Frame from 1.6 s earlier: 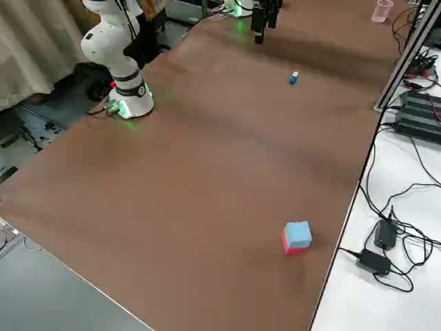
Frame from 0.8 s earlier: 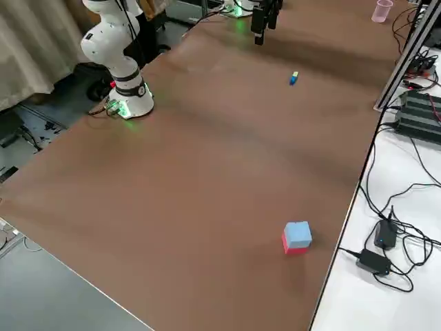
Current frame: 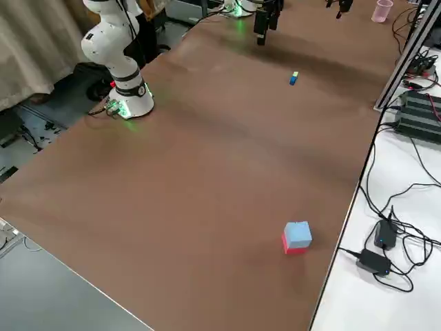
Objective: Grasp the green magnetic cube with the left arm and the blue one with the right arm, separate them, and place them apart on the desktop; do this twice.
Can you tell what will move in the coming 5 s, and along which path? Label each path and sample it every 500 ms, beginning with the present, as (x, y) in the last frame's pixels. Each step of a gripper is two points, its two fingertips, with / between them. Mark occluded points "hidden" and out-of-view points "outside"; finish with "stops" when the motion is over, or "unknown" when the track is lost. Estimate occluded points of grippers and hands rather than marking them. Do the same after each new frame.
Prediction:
left gripper: (261, 45)/(273, 30) (272, 51)/(288, 40) (282, 57)/(302, 51) (281, 65)/(302, 62) (271, 75)/(292, 74) (274, 74)/(294, 76) (278, 73)/(296, 77) (281, 72)/(298, 78) (283, 75)/(298, 81) (285, 76)/(297, 81) (287, 77)/(296, 81)
right gripper: (327, 7)/(338, 19) (316, 29)/(328, 38) (304, 52)/(319, 58) (296, 64)/(312, 69) (291, 70)/(306, 74) (291, 71)/(304, 75) (292, 72)/(302, 75) (292, 73)/(300, 76) (293, 73)/(299, 76) (300, 70)/(306, 72) (307, 67)/(312, 69)

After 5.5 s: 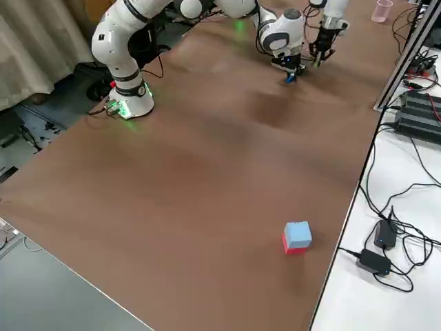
green magnetic cube: (316, 64) (338, 65) (351, 66) stops
right gripper: (314, 63)/(319, 66) (335, 55)/(345, 56) (336, 51)/(350, 52) (311, 54)/(326, 59) (303, 60)/(317, 65) (296, 66)/(308, 71) (289, 71)/(301, 75) (289, 73)/(301, 76) (290, 73)/(300, 77) stops

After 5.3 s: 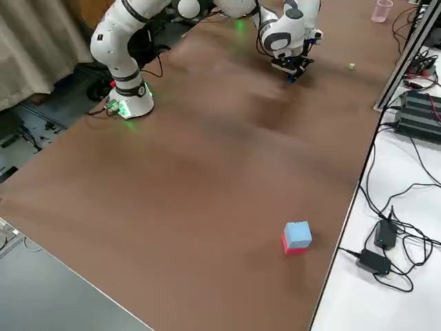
left gripper: (288, 79)/(294, 82) (287, 76)/(297, 80) (286, 73)/(301, 78) (284, 76)/(301, 81) (283, 79)/(302, 83) (281, 82)/(300, 86) (279, 85)/(297, 89) (278, 84)/(297, 89) (278, 83)/(297, 87) stops
right gripper: (290, 74)/(296, 77) (288, 60)/(295, 63) (287, 46)/(293, 49) outside outside outside (287, 67)/(301, 71) (286, 69)/(301, 74) (286, 73)/(301, 77) stops

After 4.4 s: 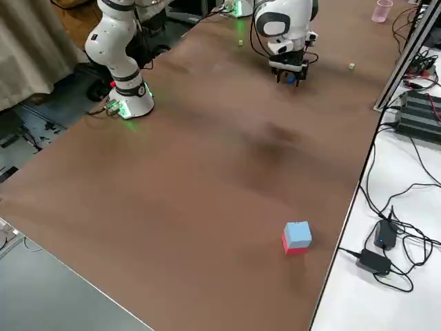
blue magnetic cube: (291, 79) (291, 78) (291, 78) (291, 78) (292, 77) (294, 75) (295, 72) (296, 71) (295, 71) hidden hidden
blue magnetic cube: (290, 81) (290, 80) (290, 80) (290, 80) (291, 79) (293, 77) stops
left gripper: (278, 82)/(297, 86) (277, 81)/(296, 86) (276, 80)/(295, 85) (276, 79)/(294, 84) (278, 73)/(294, 78) (280, 74)/(296, 78) (282, 74)/(296, 79) (284, 74)/(296, 78) (286, 74)/(296, 77) (288, 75)/(295, 78) (289, 76)/(295, 79)
right gripper: (286, 75)/(300, 79) (287, 75)/(299, 79) (287, 76)/(298, 79) (288, 76)/(297, 79) (289, 76)/(296, 78) (291, 74)/(297, 76) stops

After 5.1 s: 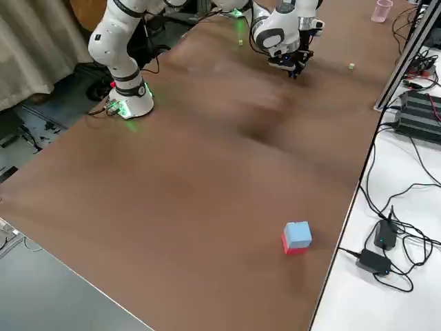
blue magnetic cube: hidden hidden hidden hidden (287, 76) (270, 85) (270, 90) stops
blue magnetic cube: (292, 74) hidden hidden hidden (250, 70) (227, 65) hidden hidden hidden (210, 72) (210, 72)
left gripper: (289, 77)/(295, 79) (290, 78)/(296, 81) (291, 80)/(296, 82) (272, 78)/(278, 79) (248, 75)/(254, 74) (222, 70)/(228, 68) (215, 76)/(221, 73) (230, 76)/(239, 71) (245, 76)/(257, 68) (257, 81)/(269, 71) (265, 91)/(273, 82)
right gripper: (292, 70)/(298, 73) (292, 70)/(298, 73) (292, 70)/(298, 73) (290, 72)/(297, 74) (284, 75)/(291, 77) (268, 83)/(276, 85) (271, 81)/(285, 83) outside outside outside outside

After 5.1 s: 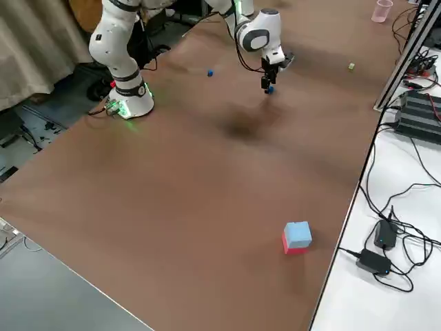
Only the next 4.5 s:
blue magnetic cube: (270, 90) (270, 90) hidden hidden hidden hidden hidden hidden (329, 116) (329, 116)
left gripper: (267, 93)/(274, 84) (269, 93)/(273, 90) (291, 92)/(294, 88) (313, 90)/(314, 87) (327, 95)/(327, 91) (335, 104)/(335, 100) (328, 93)/(329, 86) (316, 76)/(320, 66) (297, 66)/(304, 53) (267, 66)/(276, 51)

